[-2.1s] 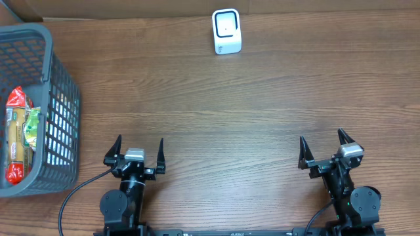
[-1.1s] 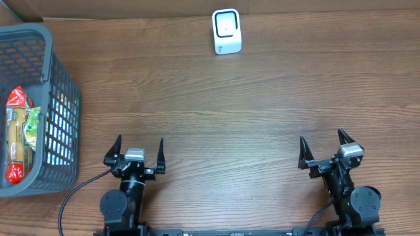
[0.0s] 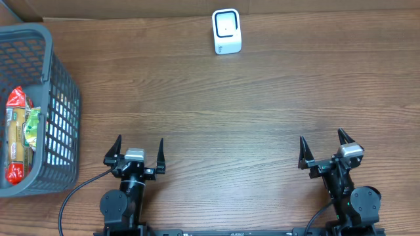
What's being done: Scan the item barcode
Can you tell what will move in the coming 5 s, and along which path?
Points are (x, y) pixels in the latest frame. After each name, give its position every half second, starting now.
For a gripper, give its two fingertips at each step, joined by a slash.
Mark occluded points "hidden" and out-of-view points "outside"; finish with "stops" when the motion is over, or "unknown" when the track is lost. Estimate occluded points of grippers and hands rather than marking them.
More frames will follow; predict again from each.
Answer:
robot's left gripper: (123, 137)/(158, 140) (123, 137)/(158, 140) (123, 137)/(158, 140) (123, 137)/(158, 140) (123, 137)/(158, 140) (123, 137)/(158, 140) (120, 137)/(156, 140) (119, 137)/(155, 140) (116, 136)/(152, 137) (110, 123)/(148, 124) (89, 78)/(135, 80)
robot's right gripper: (302, 137)/(337, 130) (302, 137)/(337, 130) (302, 137)/(337, 130) (302, 137)/(337, 130) (302, 137)/(337, 130) (302, 137)/(337, 130) (302, 137)/(337, 130) (304, 136)/(339, 129) (304, 140)/(339, 134) (313, 131)/(352, 123) (308, 101)/(348, 92)

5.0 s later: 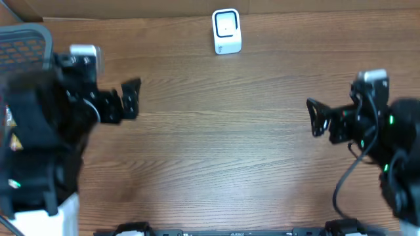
white tube with gold cap: hidden (57, 131) (57, 131) (57, 131) (57, 131) (57, 130) (52, 109) (43, 76) (85, 71) (162, 86) (224, 103)
teal packet: hidden (62, 128) (62, 128) (62, 128) (62, 128) (62, 125) (62, 121) (62, 117) stops
robot's left gripper: (89, 78)/(135, 80) (22, 67)/(69, 54) outside (17, 123)/(40, 104) (51, 126)/(69, 113) (61, 116)/(63, 115) (44, 110)/(46, 108) (10, 70)/(13, 69) (91, 35)/(94, 34) (194, 70)/(196, 69) (227, 95)/(229, 95)
robot's right gripper: (308, 101)/(348, 92) (287, 91)/(320, 80) (283, 93)/(315, 84) (281, 94)/(312, 86) (279, 93)/(309, 87) (278, 92)/(307, 86) (278, 91)/(307, 84) (278, 90)/(307, 83) stops

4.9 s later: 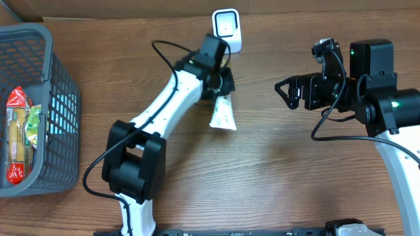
white tube with gold cap: (224, 98) (224, 123) (224, 128) stops
teal packet: (62, 115) (62, 115) (62, 115) (62, 115) (62, 115) (62, 115) (62, 115) (53, 105) (30, 90) (56, 91) (114, 105)
robot's left gripper: (225, 88)/(227, 88) (222, 114)/(240, 109) (194, 72)/(219, 69) (20, 83)/(46, 58) (13, 120)/(29, 99) (35, 107)/(57, 93) (53, 112)/(71, 103) (65, 109)/(65, 109) (38, 101)/(38, 101) (58, 69)/(58, 69) (187, 104)/(188, 104)

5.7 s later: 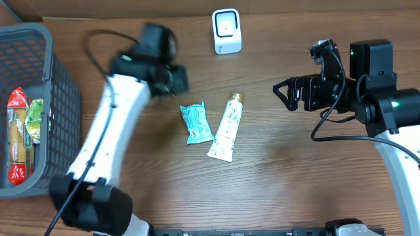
green snack pouch: (35, 121) (35, 121) (35, 121) (35, 121) (35, 120) (35, 117) (22, 88) (85, 87) (167, 94) (179, 115) (180, 115)
robot's left gripper: (162, 86)/(182, 82) (24, 100)/(44, 80) (10, 122)/(28, 103) (30, 128)/(51, 114) (28, 137)/(48, 123) (44, 130)/(47, 128) (35, 111)/(35, 111) (65, 60)/(65, 60) (161, 100)/(161, 99) (171, 126)/(185, 123) (148, 73)/(166, 69)

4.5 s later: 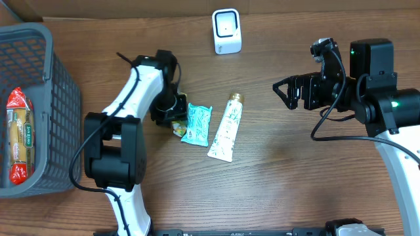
spaghetti pack with red ends: (20, 136) (20, 136) (20, 136) (20, 136) (20, 136) (20, 136) (20, 131) (23, 128) (7, 117) (12, 87) (77, 71)
robot's left gripper: (171, 126)/(185, 123) (148, 73)/(166, 69) (30, 77)/(49, 62) outside/(6, 99) (6, 123)/(24, 112) (7, 145)/(35, 132) (24, 152)/(39, 144) (31, 148)/(35, 145) (9, 126)/(12, 123) outside (80, 82)/(85, 80)
robot's right gripper: (274, 88)/(302, 81) (274, 88)/(303, 81) (274, 89)/(303, 82) (274, 88)/(303, 81) (274, 89)/(303, 82) (274, 90)/(303, 84) (273, 91)/(301, 86) (271, 90)/(299, 86) (271, 87)/(299, 83) (271, 87)/(298, 82) (268, 89)/(295, 85)

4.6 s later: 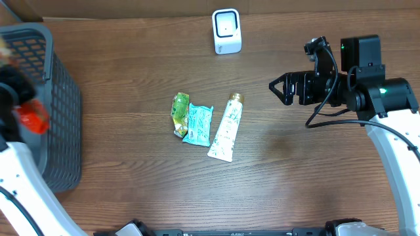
white tube with gold cap: (227, 128) (227, 128) (227, 128) (227, 128) (227, 128) (227, 128) (227, 128) (227, 128) (227, 128) (233, 128) (255, 125)
spaghetti pack with red ends: (14, 80) (93, 69) (150, 92) (155, 102) (155, 115) (154, 123) stops
robot's left gripper: (10, 77)/(15, 75) (96, 85)/(100, 84) (147, 105)/(151, 104) (156, 113)/(160, 113) (145, 125)/(163, 125) (157, 76)/(177, 74) (138, 42)/(176, 35) (134, 44)/(173, 38) stops
robot's right gripper: (270, 87)/(297, 83) (268, 90)/(295, 86) (268, 91)/(295, 88) (269, 91)/(296, 88) (271, 91)/(298, 87) (271, 89)/(298, 87) (245, 102)/(266, 107) (224, 120)/(246, 125) (226, 118)/(240, 122) (241, 118)/(241, 118) (261, 114)/(262, 114)

